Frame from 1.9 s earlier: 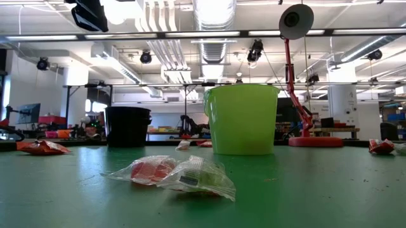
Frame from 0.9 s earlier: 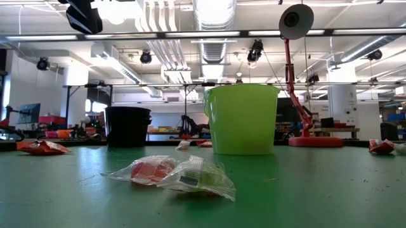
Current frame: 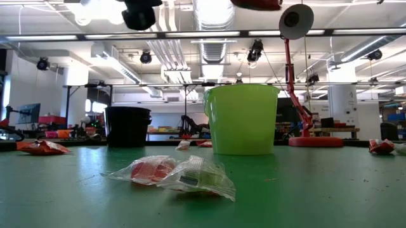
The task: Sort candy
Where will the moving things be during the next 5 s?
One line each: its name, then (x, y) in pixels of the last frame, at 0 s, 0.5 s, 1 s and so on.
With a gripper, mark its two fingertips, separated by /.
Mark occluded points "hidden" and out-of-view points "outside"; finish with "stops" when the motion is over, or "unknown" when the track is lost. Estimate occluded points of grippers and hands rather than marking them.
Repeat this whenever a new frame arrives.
dark red candy packet: (256, 1) (235, 1) (235, 1) hidden (222, 0) (218, 1) (215, 1) (183, 7) (89, 3) hidden hidden
robot's left gripper: (160, 3)/outside (197, 3)/outside outside outside outside outside outside outside outside outside outside
robot's right gripper: (264, 1)/(264, 1) outside outside outside outside outside outside outside outside outside outside

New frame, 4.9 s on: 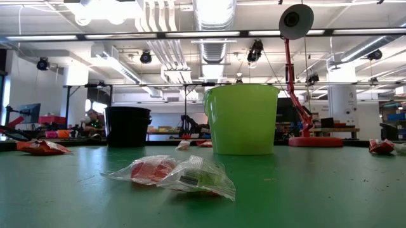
robot's left gripper: outside outside outside outside (57, 37)/(49, 27) (85, 29)/(82, 27) (97, 21)/(97, 20) (100, 25)/(101, 24) (100, 29)/(102, 29) (103, 29)/(106, 28) (106, 28)/(109, 27)
robot's right gripper: outside outside outside outside (228, 6)/(234, 10) (244, 17)/(250, 19) (225, 22)/(232, 24) (211, 48)/(216, 53) (208, 80)/(213, 85) (205, 98)/(207, 102) (205, 122)/(207, 125)

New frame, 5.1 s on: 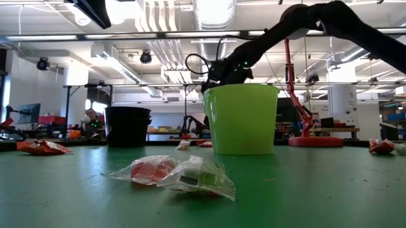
red candy packet: (207, 144) (207, 144) (207, 144) hidden hidden hidden (200, 95) (190, 68) (180, 30) (178, 9) (176, 7)
robot's left gripper: (106, 28)/(110, 27) (107, 28)/(111, 27) (109, 27)/(112, 26) (109, 27)/(112, 26) (109, 27)/(113, 26) (109, 27)/(112, 26) (107, 30)/(112, 28) (113, 34)/(120, 30) (134, 18)/(139, 6) outside (162, 6)/outside
robot's right gripper: (206, 123)/(208, 126) (207, 134)/(209, 137) (211, 145)/(213, 146) (213, 148)/(214, 149) (217, 145)/(217, 145) (215, 133)/(215, 133) (204, 103)/(204, 103) (192, 65)/(192, 65) (182, 33)/(182, 33) (178, 3)/(178, 3) (178, 5)/(178, 5)

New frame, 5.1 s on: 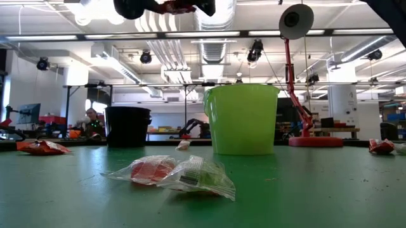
red candy packet: (176, 7) (174, 5) (174, 4) (166, 10) hidden hidden hidden hidden hidden hidden hidden
robot's left gripper: (164, 12)/outside (171, 9)/outside (172, 5)/(172, 4) (165, 10)/(165, 10) (104, 4)/(104, 4) outside outside outside outside (71, 18)/(69, 14) (60, 73)/(58, 72)
robot's right gripper: (178, 5)/(178, 5) (179, 4)/(179, 4) (178, 3)/(178, 4) outside/(179, 6) outside outside outside outside/(202, 1) (201, 5)/(203, 10) (200, 8)/(203, 15) (208, 28)/(211, 31)

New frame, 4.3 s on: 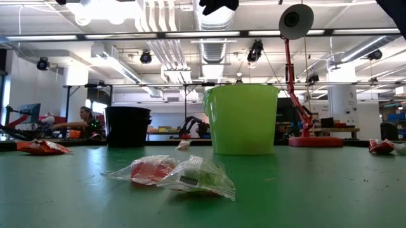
robot's left gripper: (62, 3)/outside (62, 54)/(60, 53) (57, 94)/(52, 93) (54, 117)/(46, 118) (60, 117)/(52, 117) (66, 122)/(57, 123) (75, 115)/(68, 117) (70, 114)/(64, 117) (54, 129)/(44, 129) (51, 136)/(41, 136) (54, 144)/(45, 146)
robot's right gripper: (204, 7)/(206, 14) (205, 21)/(208, 25) (212, 34)/(215, 37) (214, 36)/(216, 39) (214, 36)/(216, 39) (218, 38)/(220, 41) (219, 39)/(221, 41) (219, 38)/(221, 41) (219, 38)/(222, 41) (219, 38)/(221, 41) (217, 35)/(219, 38)

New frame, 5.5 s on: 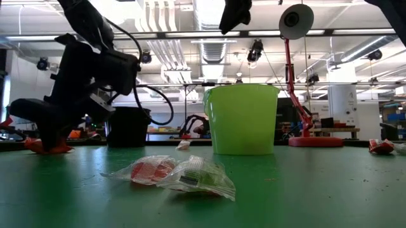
orange candy packet: (48, 146) (61, 135) (98, 93) (113, 80) hidden hidden hidden hidden hidden hidden hidden
robot's left gripper: (52, 153)/(47, 156) (64, 143)/(64, 143) (97, 99)/(97, 99) (123, 76)/(123, 76) (128, 88)/(128, 88) (133, 90)/(134, 91) (129, 89)/(132, 90) (124, 73)/(127, 73) (116, 59)/(118, 59) (111, 66)/(113, 65) (116, 50)/(118, 49)
robot's right gripper: (222, 29)/(223, 33) (228, 20)/(229, 25) (229, 23)/(230, 26) (230, 24)/(231, 27) (234, 30)/(235, 32) (241, 37)/(242, 38) (250, 40)/(251, 42) (249, 35)/(253, 38) (260, 34)/(266, 38) (297, 42)/(304, 44) (304, 62)/(309, 62)

